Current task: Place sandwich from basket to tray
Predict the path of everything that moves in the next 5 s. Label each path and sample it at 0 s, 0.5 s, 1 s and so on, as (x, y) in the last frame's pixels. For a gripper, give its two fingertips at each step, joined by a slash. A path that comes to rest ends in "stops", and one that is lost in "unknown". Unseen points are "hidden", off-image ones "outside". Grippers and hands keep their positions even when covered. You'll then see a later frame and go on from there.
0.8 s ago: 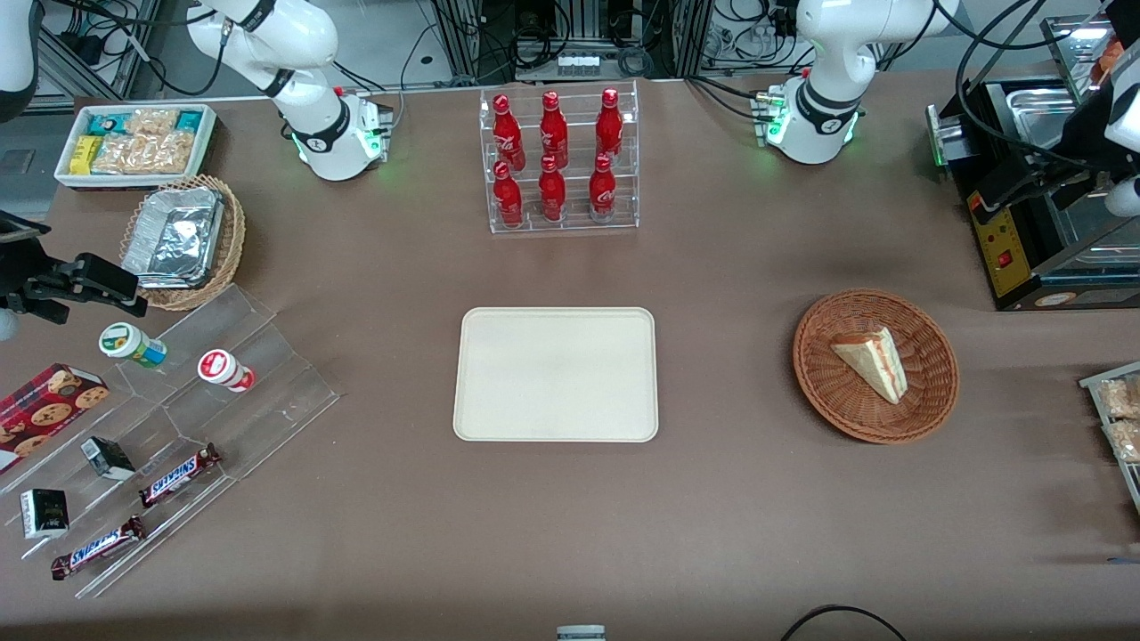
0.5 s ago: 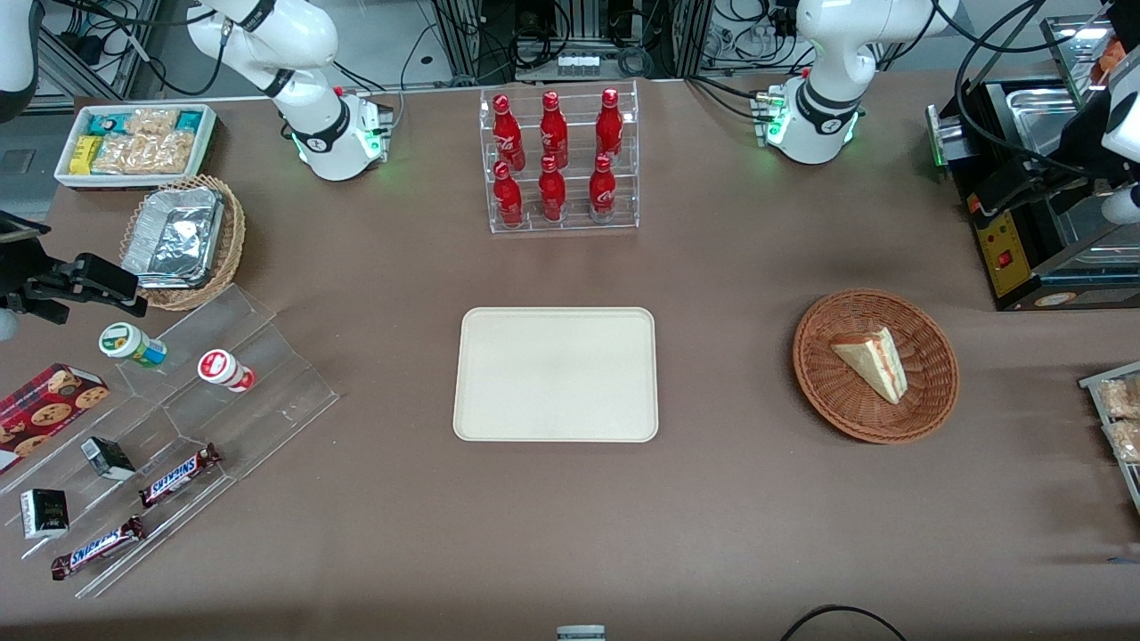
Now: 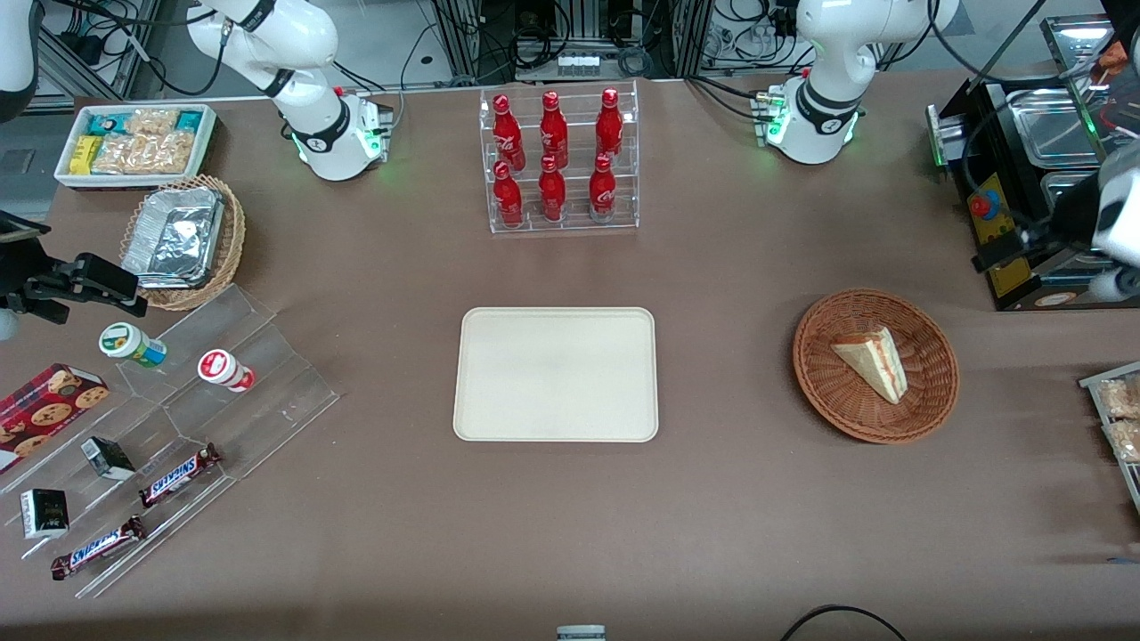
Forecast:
triangular sandwich: (873, 363) (873, 363) (873, 363) (873, 363) (875, 366) (877, 369) (843, 369) (768, 366) (693, 369) (629, 384) (608, 387)
gripper: (979, 264)/(1040, 245) (958, 308)/(1003, 279) (904, 345)/(936, 310) (870, 368)/(897, 333) (864, 362)/(891, 328) (871, 356)/(881, 343) (879, 341)/(884, 335) (795, 322)/(803, 319) (675, 334)/(683, 332) (622, 353)/(629, 352) (604, 362)/(611, 361)

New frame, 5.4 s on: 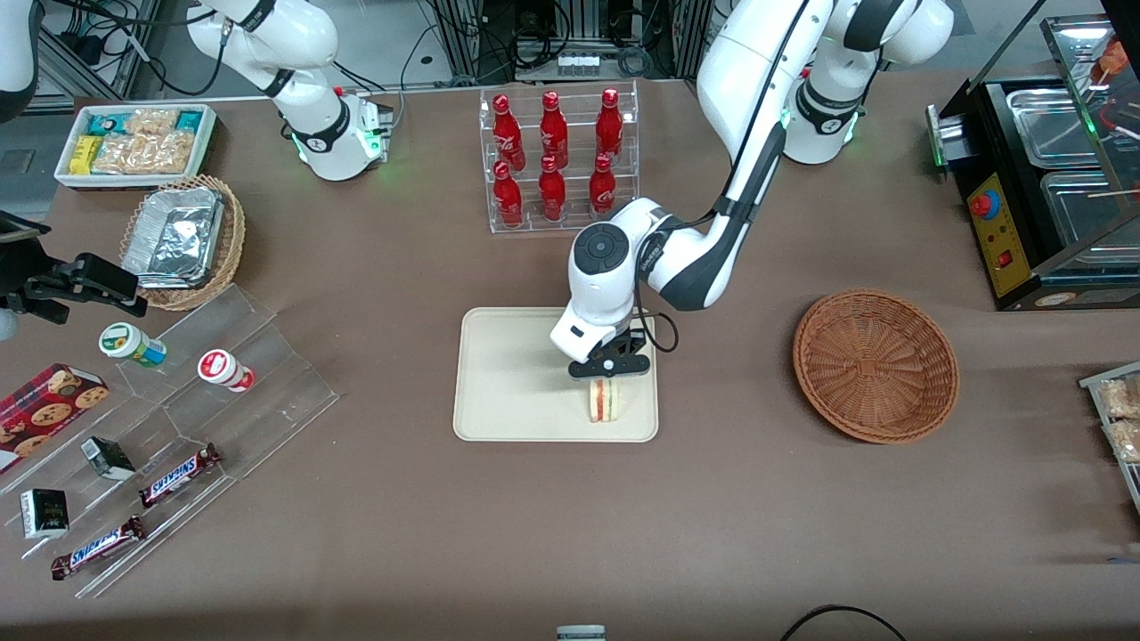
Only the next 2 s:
gripper: (596, 364)/(613, 362) (612, 355)/(664, 345) (718, 335)/(778, 317) (851, 285)/(919, 272) (938, 241)/(1005, 235)

